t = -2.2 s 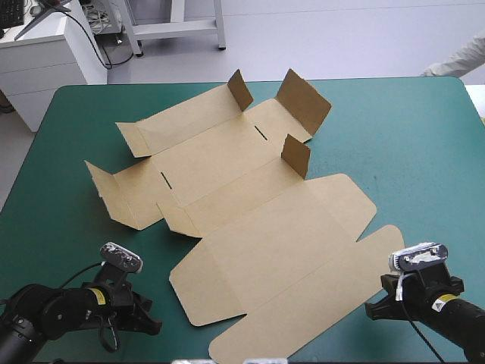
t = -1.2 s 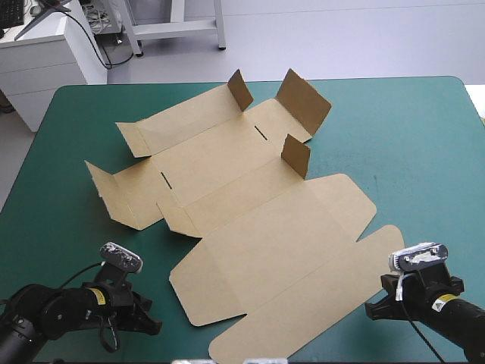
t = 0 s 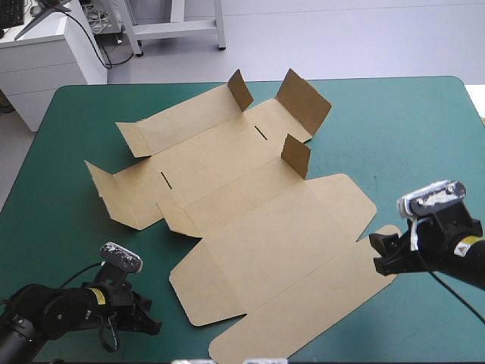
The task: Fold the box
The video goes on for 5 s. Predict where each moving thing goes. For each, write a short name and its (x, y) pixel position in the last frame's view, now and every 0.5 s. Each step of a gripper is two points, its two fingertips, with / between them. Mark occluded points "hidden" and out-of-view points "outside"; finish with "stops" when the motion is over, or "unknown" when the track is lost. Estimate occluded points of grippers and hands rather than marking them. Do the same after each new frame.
brown cardboard box: (252, 217) (252, 217) (252, 217) (256, 214) (259, 211) (262, 208) (261, 202) (245, 218) (251, 226) (252, 231) (252, 231)
left gripper: (152, 315)/(148, 304) (152, 315)/(148, 304) (152, 315)/(148, 304) (152, 313)/(148, 302) (152, 312)/(149, 300) (152, 310)/(149, 298) (151, 287)/(149, 272) stops
right gripper: (371, 237)/(404, 230) (356, 170)/(381, 157) (328, 140)/(346, 128) (316, 142)/(328, 132) (305, 145)/(311, 138) (294, 148)/(294, 143) (276, 140)/(276, 135) (249, 154)/(248, 149) (249, 160)/(247, 154) (245, 158)/(247, 146) (271, 140)/(280, 126)

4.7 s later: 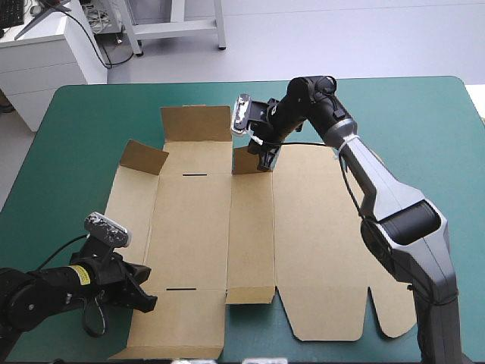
left gripper: (151, 287)/(149, 271) (151, 285)/(149, 269) (152, 279)/(149, 263) (154, 272)/(152, 256) (166, 246)/(163, 233) (178, 217)/(175, 207) (128, 196)/(125, 187) (73, 189)/(70, 181) (59, 193)/(43, 200) (87, 203)/(57, 221) (121, 225)/(95, 240)
right gripper: (249, 152)/(254, 136) (284, 132)/(296, 119) (321, 148)/(338, 137) (347, 177)/(367, 167) (360, 226)/(380, 208) (375, 276)/(392, 249) (378, 284)/(395, 256) stops

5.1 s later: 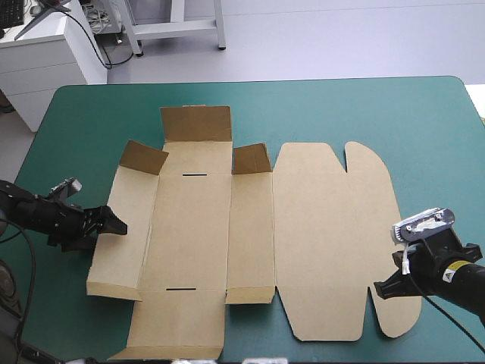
brown cardboard box: (252, 231) (252, 231) (253, 230) (254, 227) (256, 221) (254, 215) (261, 230) (277, 246) (272, 248) stops
left gripper: (127, 230)/(102, 243) (141, 235)/(127, 244) (138, 244)/(131, 249) (137, 244)/(134, 246) (147, 206)/(144, 208) (157, 158)/(155, 157) (188, 139)/(187, 135) (219, 147)/(219, 144) (214, 158)/(214, 154) (217, 164)/(217, 160) (217, 166)/(217, 162)
right gripper: (378, 284)/(395, 256) (378, 284)/(395, 256) (378, 284)/(395, 256) (378, 284)/(395, 256) (382, 278)/(398, 250) (385, 271)/(401, 243) (386, 270)/(402, 242) (386, 269)/(402, 241) (388, 260)/(402, 236) (396, 234)/(401, 225) (388, 191)/(390, 186)

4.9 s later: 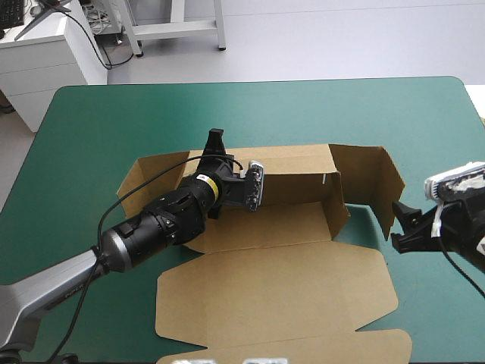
right gripper: (393, 208)/(396, 203) (373, 142)/(376, 137) (355, 92)/(358, 87) (351, 112)/(354, 108) (347, 132)/(350, 128) (344, 154)/(347, 150) (342, 176)/(345, 172) (341, 200)/(343, 195) (323, 210)/(324, 205) (310, 210)/(313, 204) (311, 201)/(318, 192)

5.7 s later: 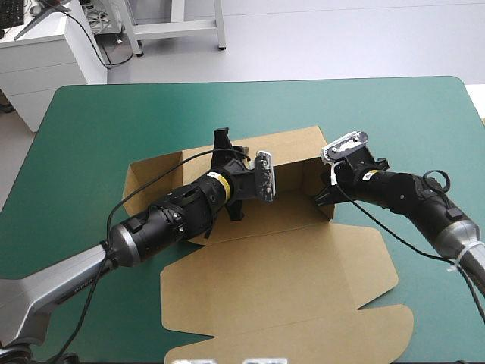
brown cardboard box: (267, 246) (281, 244) (296, 243) (295, 244) (293, 246) (293, 246) (295, 244) (293, 241) (290, 237) (288, 233) (287, 232)
left gripper: (229, 165)/(227, 158) (241, 185)/(238, 166) (253, 206)/(250, 175) (240, 200)/(233, 160) (167, 151)/(161, 127) (141, 186)/(132, 164) (131, 209)/(121, 186) (131, 212)/(121, 188) (132, 210)/(123, 187) stops
right gripper: (312, 190)/(324, 176) (324, 187)/(339, 174) (335, 184)/(353, 173) (336, 185)/(355, 174) (336, 186)/(355, 174) (336, 186)/(355, 174) (347, 180)/(362, 172) (341, 167)/(357, 160) (331, 153)/(349, 147) (321, 139)/(341, 133) (323, 137)/(345, 131)

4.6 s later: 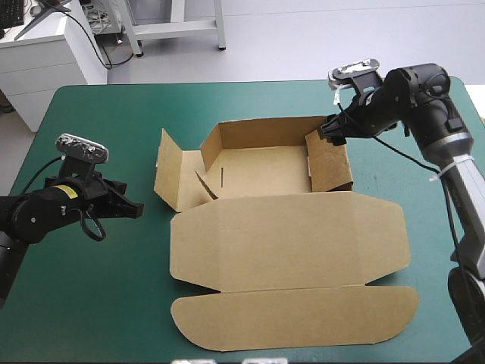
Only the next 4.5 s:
brown cardboard box: (287, 232) (287, 232) (287, 232) (298, 221) (320, 196) (333, 179) (319, 183) (305, 187) (297, 192) (303, 200)
left gripper: (134, 208)/(125, 185) (134, 210)/(125, 188) (134, 213)/(126, 193) (133, 215)/(125, 195) (132, 216)/(123, 195) (132, 212)/(123, 192) (137, 196)/(130, 179) (142, 181)/(137, 167) (149, 170)/(145, 158) (161, 168)/(158, 157)
right gripper: (320, 136)/(340, 131) (323, 142)/(345, 136) (324, 162)/(343, 157) (344, 151)/(354, 149) (376, 117)/(386, 114) (397, 94)/(407, 91) (390, 97)/(399, 94) (382, 101)/(390, 98) (374, 105)/(381, 102) (364, 108)/(371, 104)

